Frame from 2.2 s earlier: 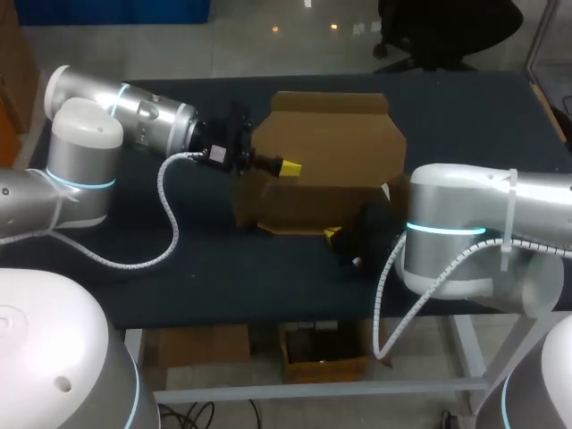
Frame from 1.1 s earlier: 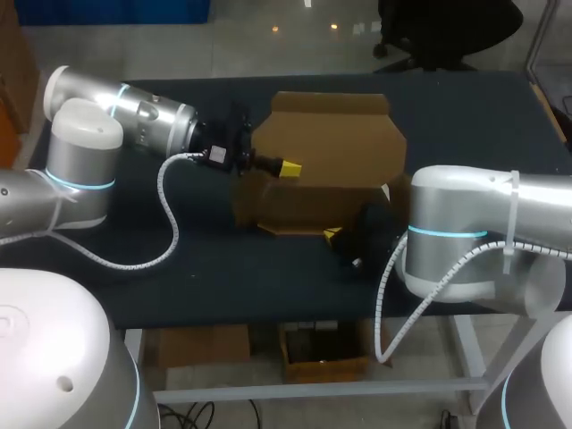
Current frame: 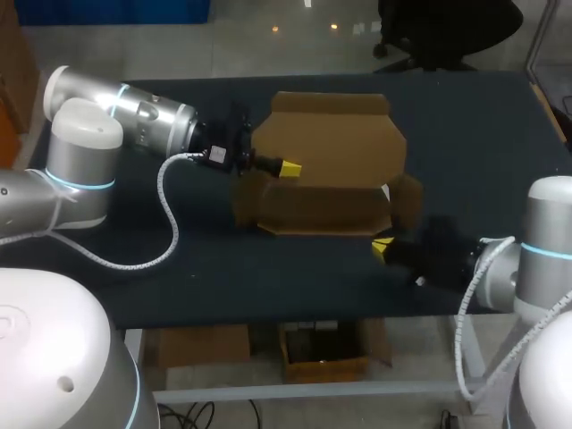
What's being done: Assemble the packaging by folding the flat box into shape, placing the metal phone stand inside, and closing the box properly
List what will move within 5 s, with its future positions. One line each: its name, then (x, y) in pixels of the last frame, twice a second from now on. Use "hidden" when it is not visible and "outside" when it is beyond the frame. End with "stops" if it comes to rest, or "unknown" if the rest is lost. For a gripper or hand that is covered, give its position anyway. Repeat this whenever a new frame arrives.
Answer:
robot's right gripper: (381, 245) (433, 244) (481, 242) (488, 238) (466, 223) (451, 217) (431, 213) (424, 205) (415, 204) stops

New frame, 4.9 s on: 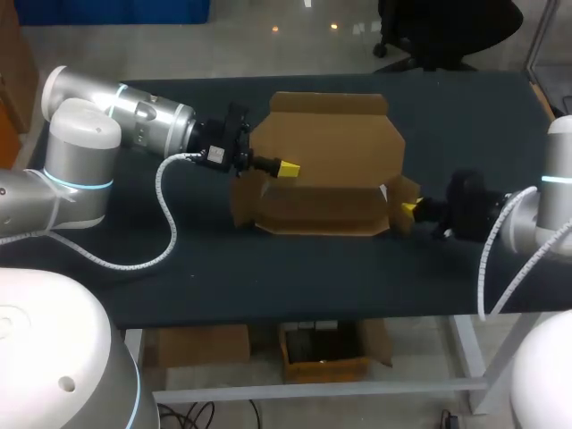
robot's right gripper: (411, 206) (409, 207) (409, 208) (407, 209) (409, 212) (407, 211) (403, 209) (401, 212) stops

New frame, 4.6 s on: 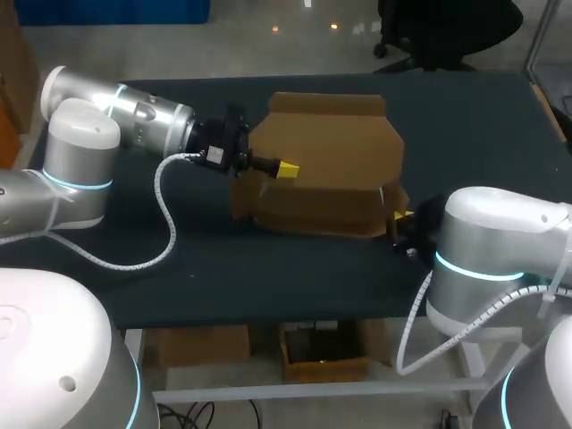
robot's right gripper: (403, 217) (402, 215) (399, 219) (402, 224) (411, 217) (407, 213) (398, 208) (395, 218) (392, 220) (388, 220) (386, 220)

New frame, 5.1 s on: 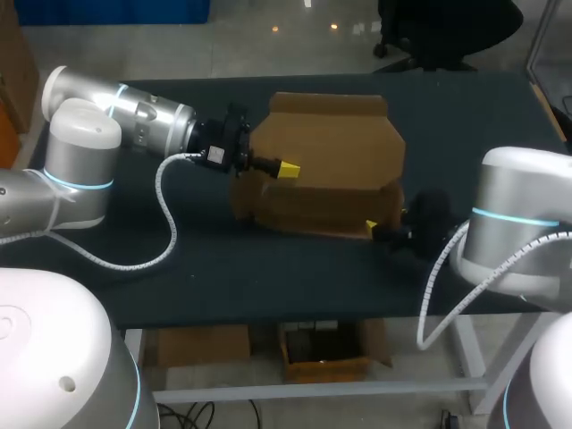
robot's right gripper: (386, 220) (379, 223) (385, 226) (397, 232) (414, 231) (417, 224) (417, 226) (397, 225) (386, 225) (380, 228) (374, 232)

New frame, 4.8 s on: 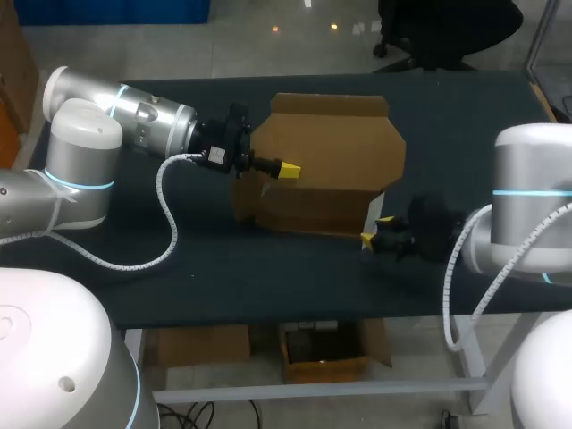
robot's right gripper: (377, 231) (374, 236) (384, 240) (401, 239) (420, 234) (431, 232) (422, 233) (418, 233) (416, 231) (413, 229) (399, 226)

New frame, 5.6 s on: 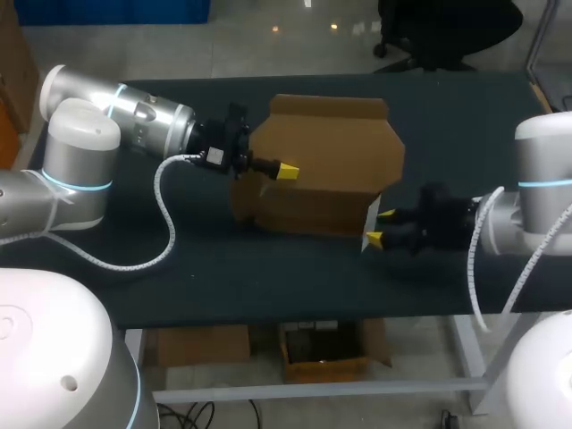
robot's right gripper: (380, 227) (376, 231) (386, 235) (407, 225) (407, 220) (396, 215) (387, 213) (379, 211) (377, 210) (375, 207) (374, 205)

